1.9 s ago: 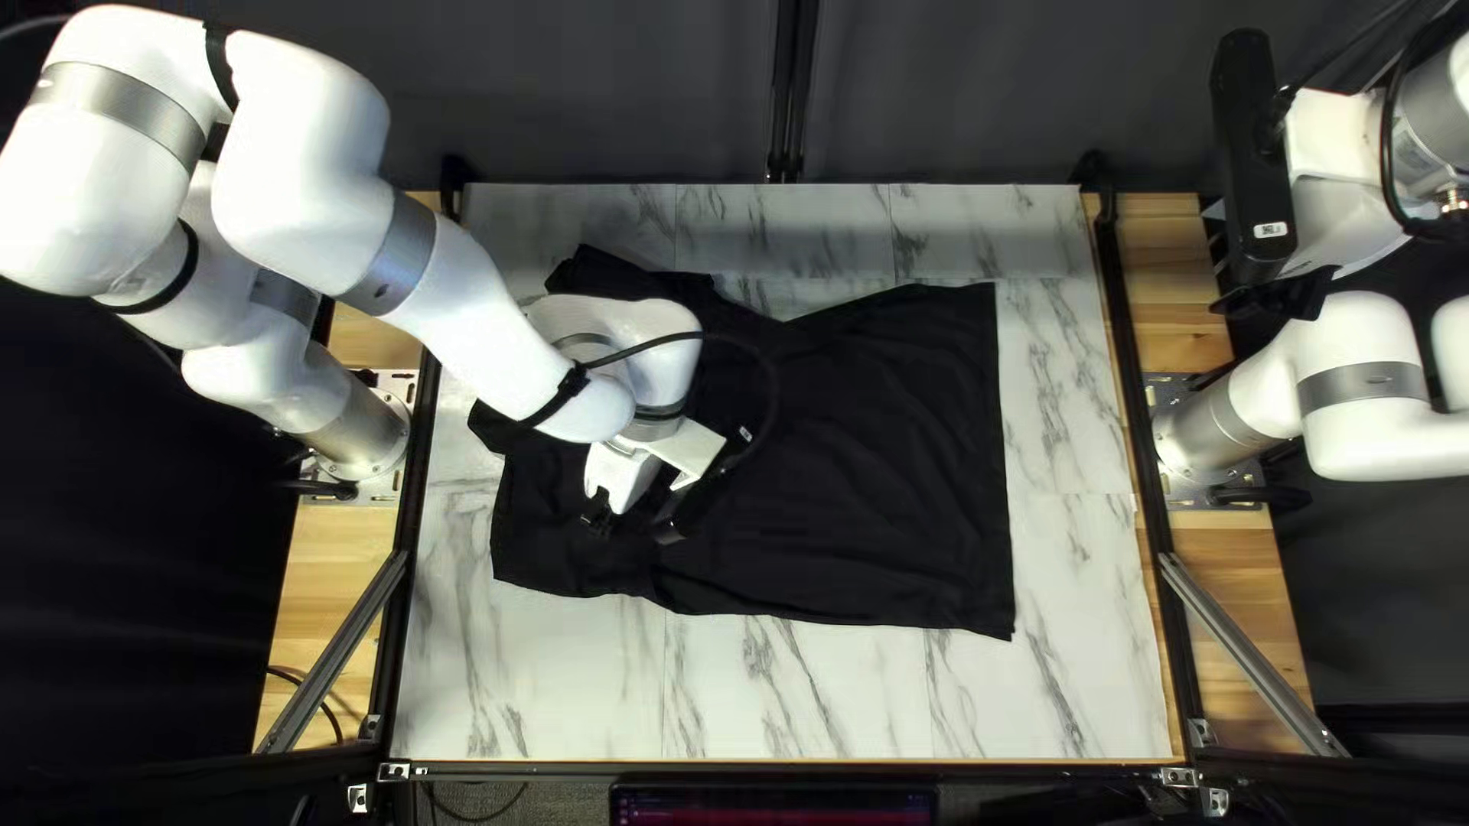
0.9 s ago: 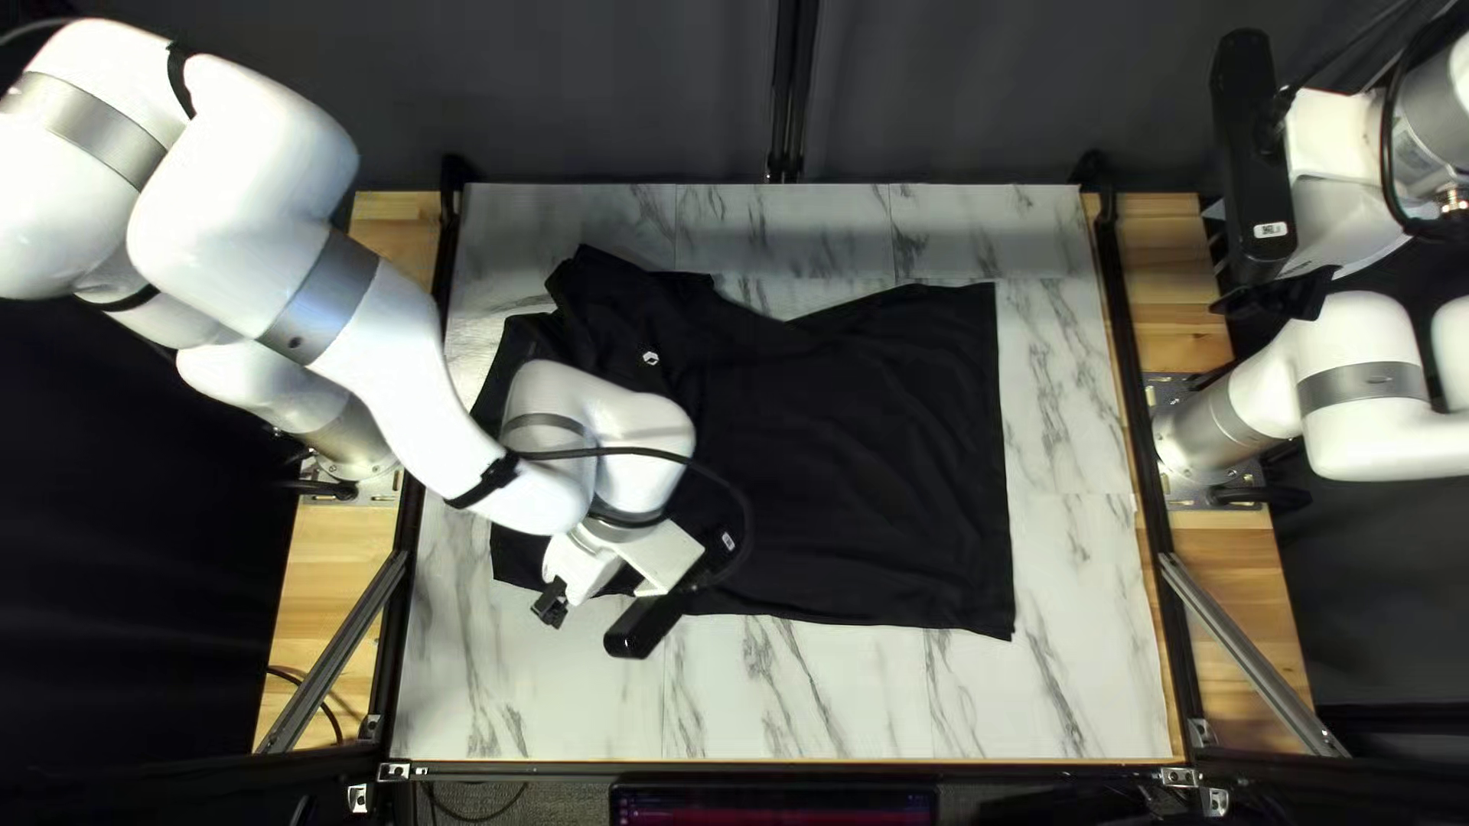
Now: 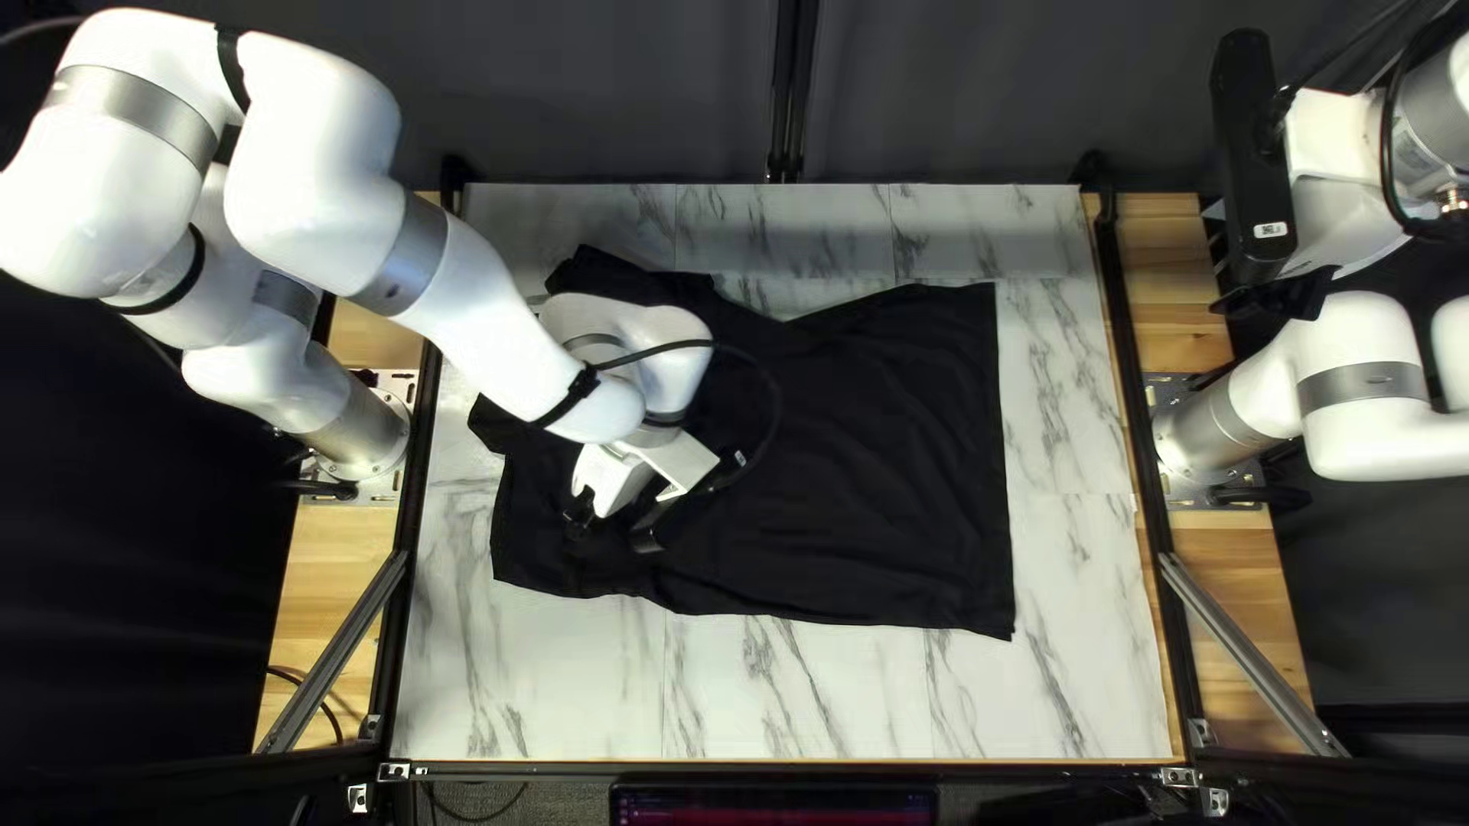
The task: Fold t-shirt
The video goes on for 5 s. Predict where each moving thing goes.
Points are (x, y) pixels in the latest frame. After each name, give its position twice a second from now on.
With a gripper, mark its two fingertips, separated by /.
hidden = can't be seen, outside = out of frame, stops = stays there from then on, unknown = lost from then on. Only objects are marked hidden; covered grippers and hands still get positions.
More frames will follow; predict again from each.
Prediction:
left gripper: (565, 519)/(585, 535) (538, 538)/(559, 554) (523, 555)/(546, 571) (541, 527)/(558, 540) (553, 511)/(566, 522) (564, 515)/(578, 527) (556, 512)/(571, 526) (570, 518)/(585, 530) (589, 526)/(604, 535) (609, 533)/(623, 540) (612, 527)/(624, 532)

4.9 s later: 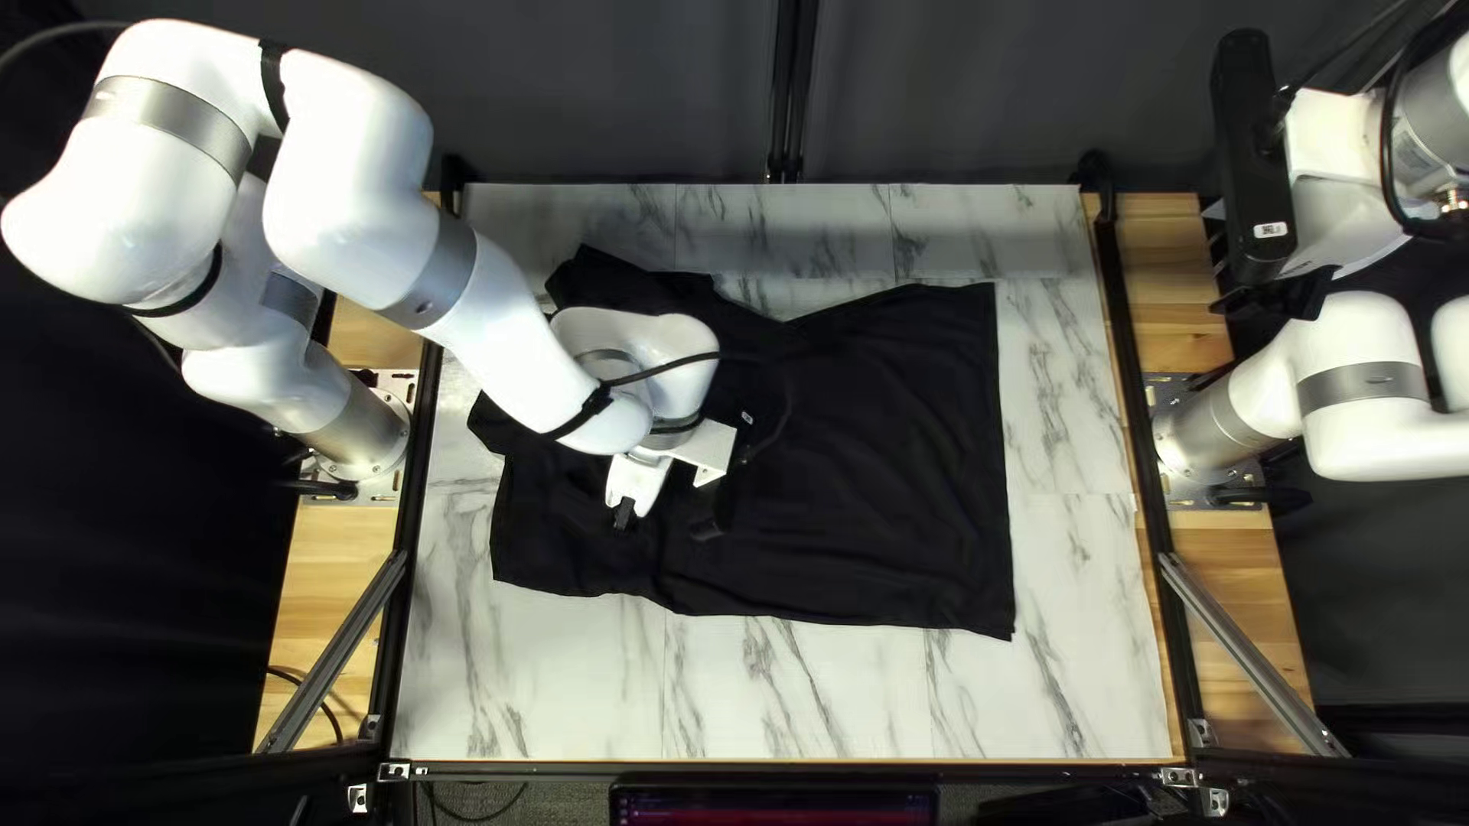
left gripper: (613, 528)/(624, 532) (611, 526)/(622, 530) (585, 537)/(603, 546) (550, 531)/(573, 550) (530, 515)/(554, 543) (534, 498)/(557, 528) (543, 480)/(566, 509) (534, 453)/(554, 485) (464, 377)/(464, 419) (393, 302)/(374, 353) (318, 260)/(290, 315)

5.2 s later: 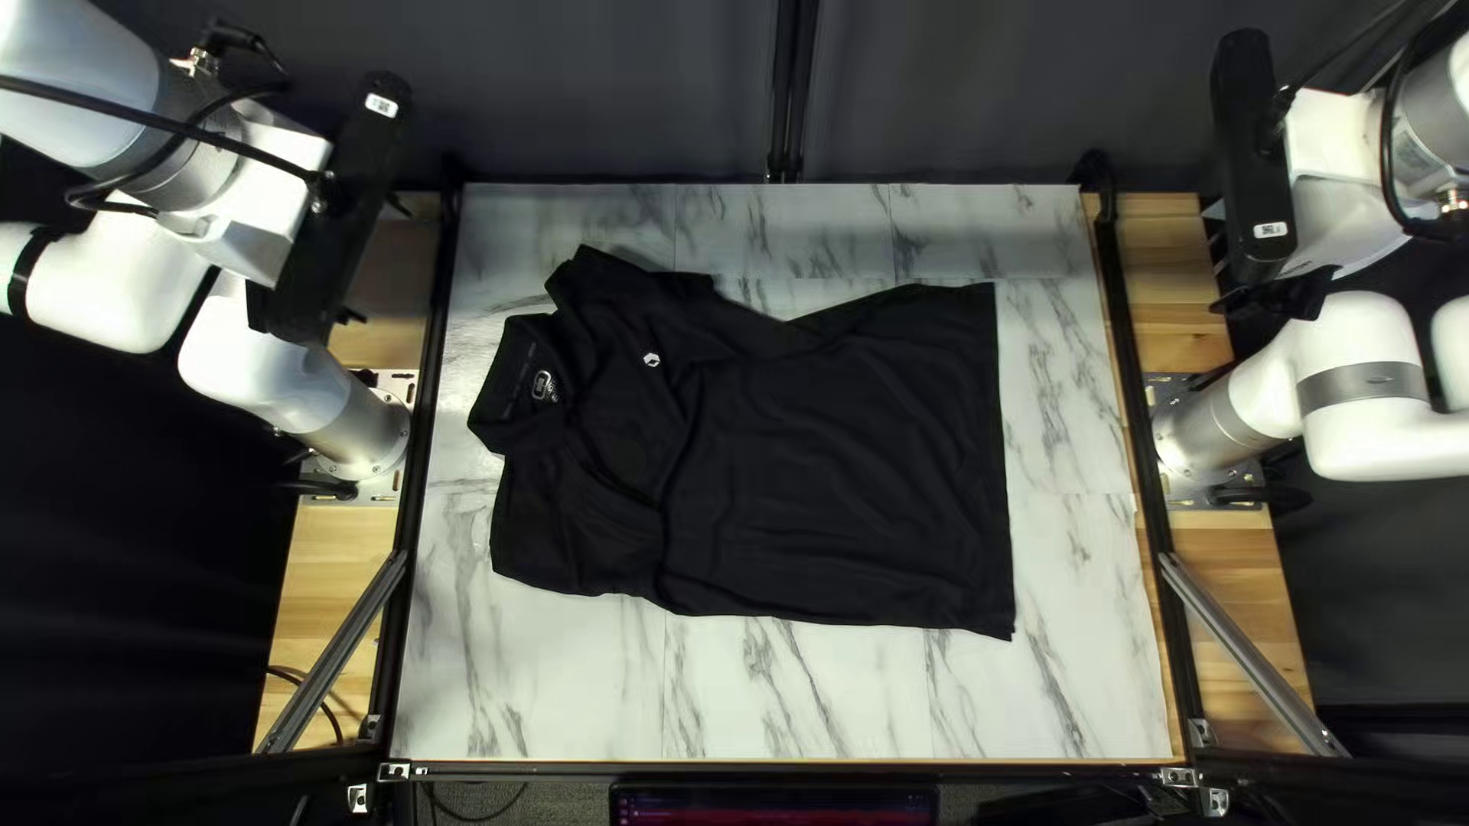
left gripper: (294, 252)/(264, 307) (294, 252)/(264, 307) (294, 252)/(264, 307) (294, 252)/(264, 307) (294, 252)/(264, 307) (255, 238)/(231, 295) (318, 252)/(304, 305) (445, 283)/(442, 330) (533, 298)/(524, 335) (596, 305)/(573, 327) (584, 298)/(564, 312)

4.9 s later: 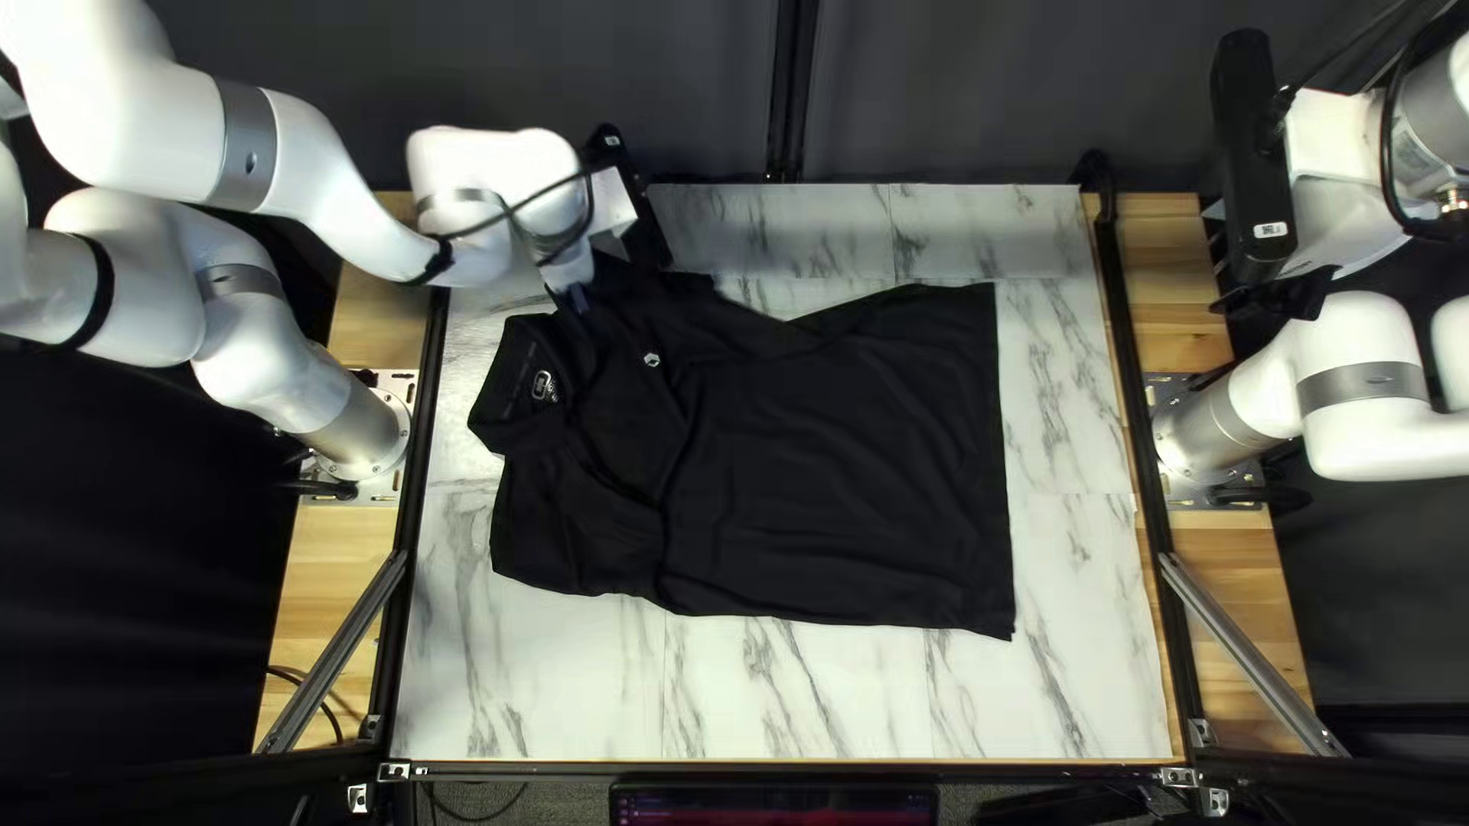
left gripper: (585, 301)/(565, 314) (578, 292)/(560, 305) (580, 300)/(563, 313) (582, 305)/(565, 317) (585, 305)/(567, 317) (587, 305)/(569, 317) (596, 294)/(581, 305) (593, 281)/(583, 289) (588, 266)/(580, 273) (588, 243)/(582, 250) (578, 252)/(571, 259)

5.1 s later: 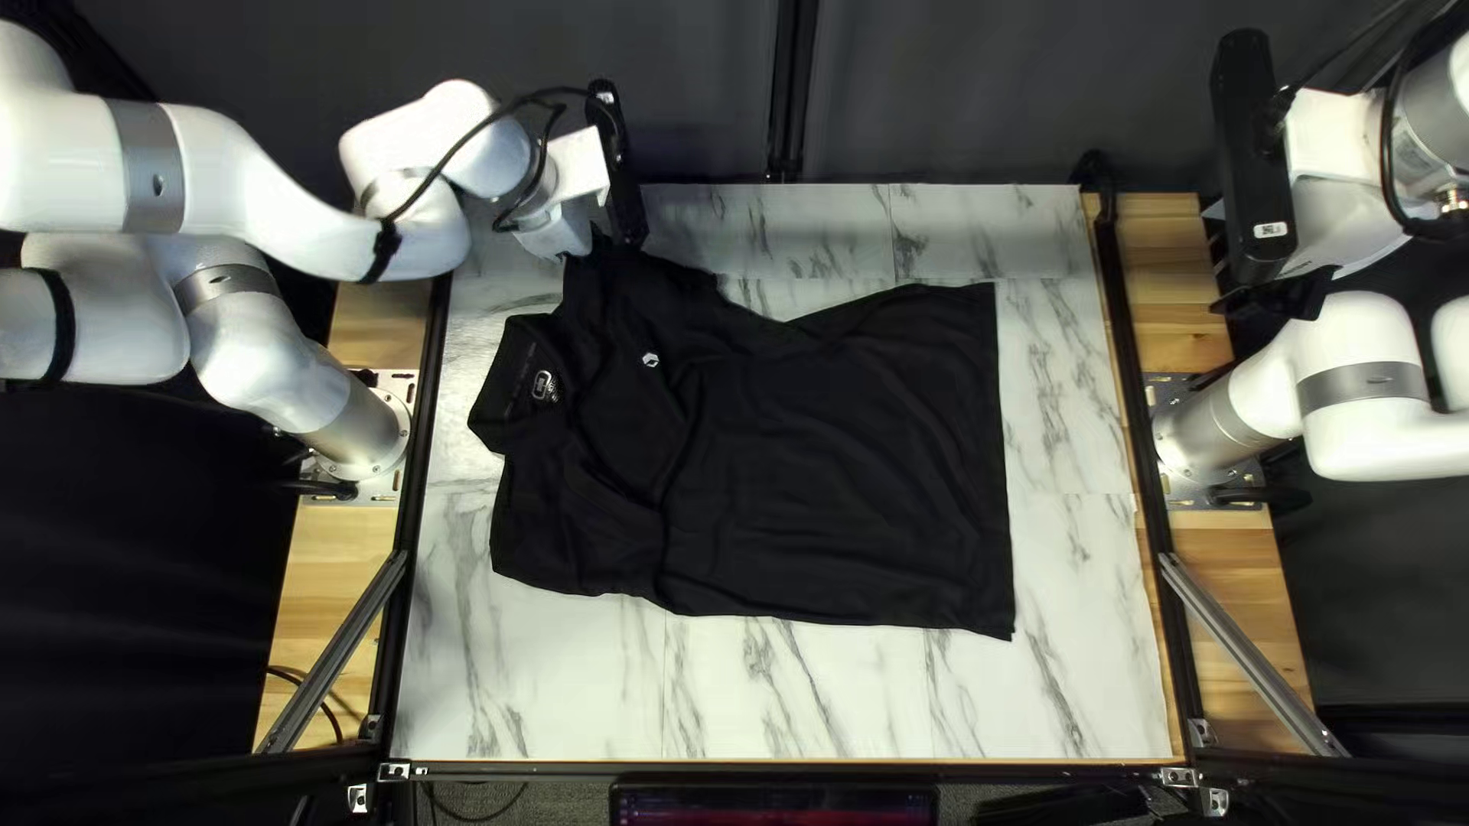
left gripper: (574, 257)/(567, 264) (546, 349)/(541, 358) (538, 392)/(532, 405) (542, 368)/(531, 390) (592, 335)/(572, 344) (610, 346)/(591, 353) (604, 346)/(588, 353) (600, 341)/(588, 345) stops

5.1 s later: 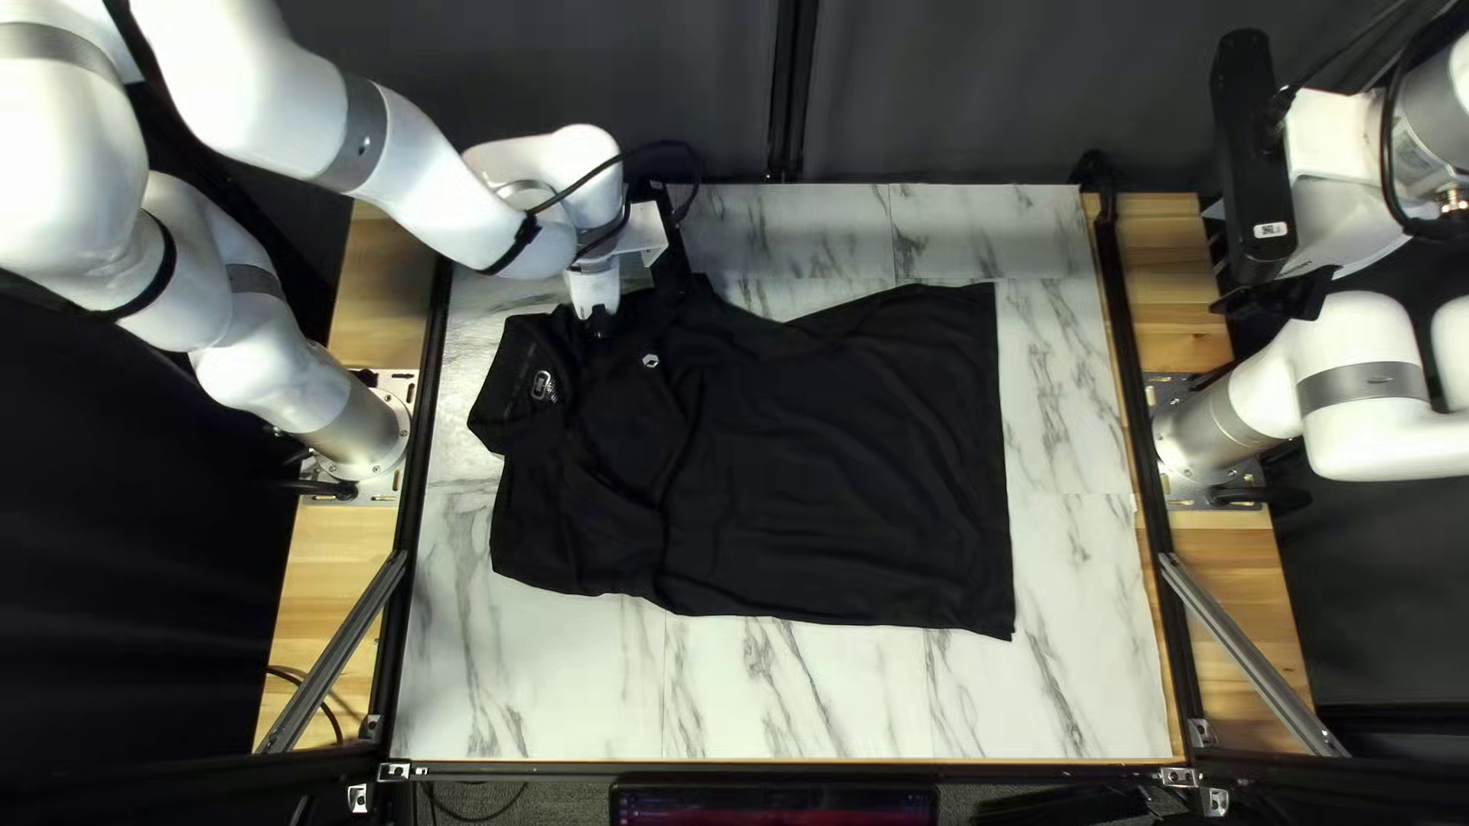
left gripper: (606, 337)/(595, 342) (606, 332)/(597, 336) (609, 346)/(599, 349) (616, 364)/(605, 366) (626, 375)/(612, 376) (636, 386)/(618, 386) (666, 395)/(648, 397) (687, 420)/(668, 419) (668, 400)/(650, 397) (660, 408)/(642, 404) (659, 432)/(641, 426)

